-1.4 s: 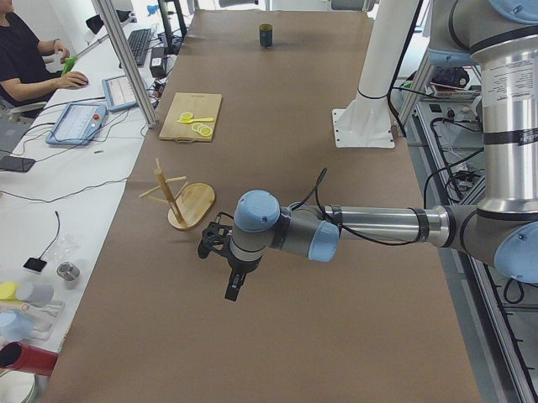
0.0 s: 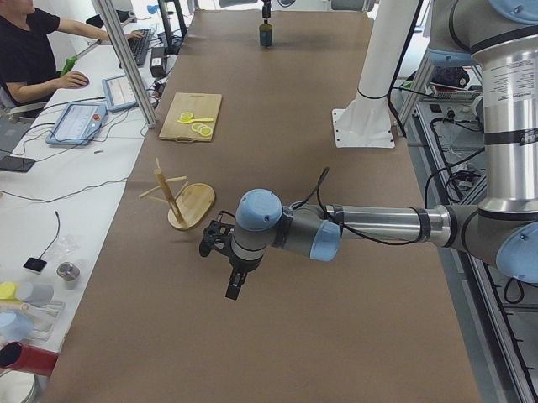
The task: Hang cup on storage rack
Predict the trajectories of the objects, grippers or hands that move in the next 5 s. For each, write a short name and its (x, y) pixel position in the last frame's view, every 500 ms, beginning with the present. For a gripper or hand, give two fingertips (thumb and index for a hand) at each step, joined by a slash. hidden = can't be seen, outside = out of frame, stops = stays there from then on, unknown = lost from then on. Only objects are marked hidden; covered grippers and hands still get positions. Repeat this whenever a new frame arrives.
dark blue cup with yellow interior: (266, 35) (265, 35) (265, 35) (254, 33) (233, 28) (223, 39) (244, 92) (251, 110) (254, 120) (253, 123) (253, 126)
hand on the right: (134, 38)/(142, 35) (134, 38)/(142, 36) (134, 38)/(142, 36) (133, 40)/(140, 39) (129, 45)/(136, 43) stops
robot's left gripper: (233, 293)/(244, 264) (233, 295)/(244, 265) (234, 296)/(245, 267) (235, 297)/(245, 268) (234, 297)/(244, 267) (233, 297)/(243, 267) (234, 296)/(245, 267) (236, 296)/(246, 267) (235, 296)/(245, 266) (236, 293)/(246, 264) (231, 282)/(242, 253)
robot's right gripper: (266, 22)/(269, 16) (267, 27)/(269, 21) (265, 28)/(266, 26) (249, 13)/(249, 13) (222, 7)/(222, 6) (221, 48)/(221, 48) (242, 84)/(241, 84) (253, 102)/(252, 102) (252, 109)/(251, 109) (253, 112)/(251, 110) (248, 107)/(242, 99)

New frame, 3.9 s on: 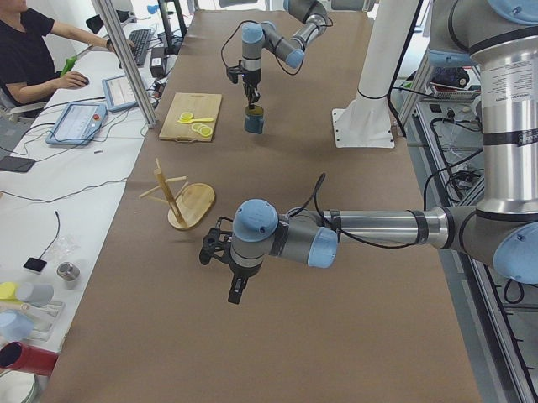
hand on the left: (82, 83)/(89, 81) (82, 83)/(89, 80) (82, 83)/(89, 80) (82, 83)/(89, 80) (82, 82)/(88, 80) (76, 81)/(82, 79) (70, 80)/(75, 78) (64, 78)/(67, 77) (61, 77)/(65, 76) stops
hand on the right: (128, 48)/(135, 46) (128, 48)/(136, 46) (128, 48)/(136, 46) (117, 48)/(125, 47) (95, 49)/(102, 48) outside outside outside outside outside outside
robot's left gripper: (235, 296)/(245, 266) (236, 294)/(246, 264) (234, 287)/(244, 258) (220, 237)/(237, 212) (210, 145)/(231, 125) (229, 119)/(246, 104) (234, 131)/(252, 121) (240, 136)/(258, 127) (248, 136)/(265, 127) (249, 136)/(265, 127) (254, 133)/(258, 131)
robot's right gripper: (252, 109)/(251, 108) (253, 112)/(252, 111) (251, 111)/(245, 103) (233, 84)/(229, 77) (225, 65)/(225, 59) (223, 58)/(223, 51) stops

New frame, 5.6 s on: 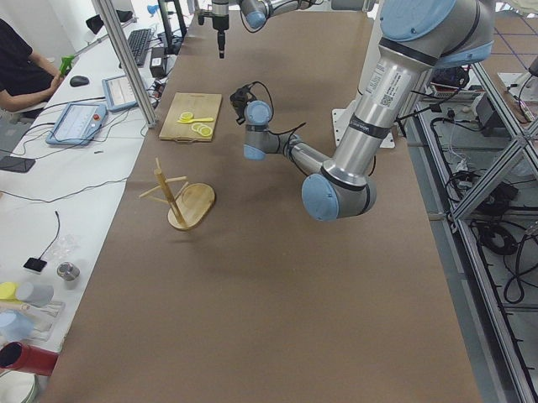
dark blue cup with yellow interior: (244, 102) (216, 96) (194, 105) (178, 117) (161, 129) (153, 136) (152, 141) (152, 148) (157, 152) (162, 155) (164, 155)
robot's left gripper: (245, 113)/(249, 110) (220, 104)/(222, 99) (214, 108)/(214, 103) (201, 126)/(199, 122) (176, 133)/(174, 130) (167, 131)/(164, 128) (166, 138)/(163, 135) (167, 144)/(164, 141) (169, 145)/(167, 143) (177, 150)/(175, 147) (190, 144)/(187, 142)
robot's right gripper: (222, 58)/(222, 51) (218, 50)/(219, 44) (214, 38)/(216, 32) (213, 31)/(216, 25) stops

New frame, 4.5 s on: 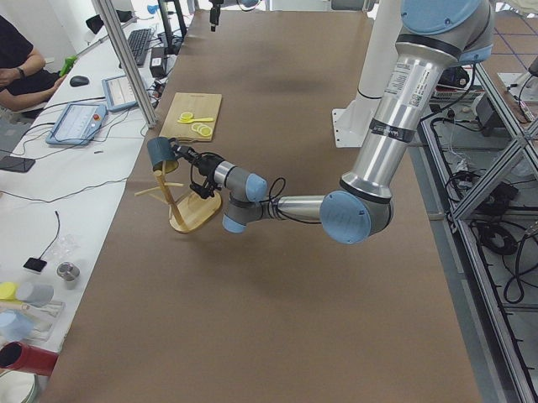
dark blue cup with yellow interior: (162, 154) (164, 155) (165, 156) (166, 156) (166, 158) (166, 160) (168, 161) stops
hand on the right: (2, 73)/(0, 82) outside outside outside outside (54, 79)/(58, 81) outside outside outside outside outside
robot's left gripper: (176, 150)/(174, 147) (189, 145)/(186, 142) (187, 145)/(184, 143) (180, 152)/(177, 150) (180, 155)/(176, 152) (179, 156)/(175, 154) (181, 160)/(170, 154) (185, 163)/(170, 153) (195, 168)/(186, 150) (183, 154)/(181, 128) (166, 162)/(177, 129)

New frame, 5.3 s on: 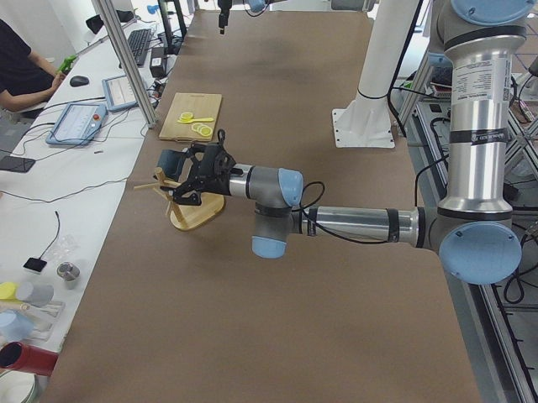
robot's left gripper: (161, 197)/(172, 166) (161, 253)/(173, 229) (165, 292)/(181, 269) (173, 299)/(189, 273) (186, 293)/(201, 266) (205, 309)/(218, 279) (205, 292)/(215, 263) (225, 274)/(231, 246) (237, 283)/(241, 253) stops
robot's right gripper: (223, 33)/(226, 25) (226, 26)/(229, 17) (239, 17)/(242, 9) (255, 9)/(258, 2) (262, 6)/(266, 0) (261, 6)/outside (262, 6)/outside (262, 6)/(267, 0) (262, 6)/(266, 0) (258, 6)/(262, 0) (256, 9)/(261, 3)

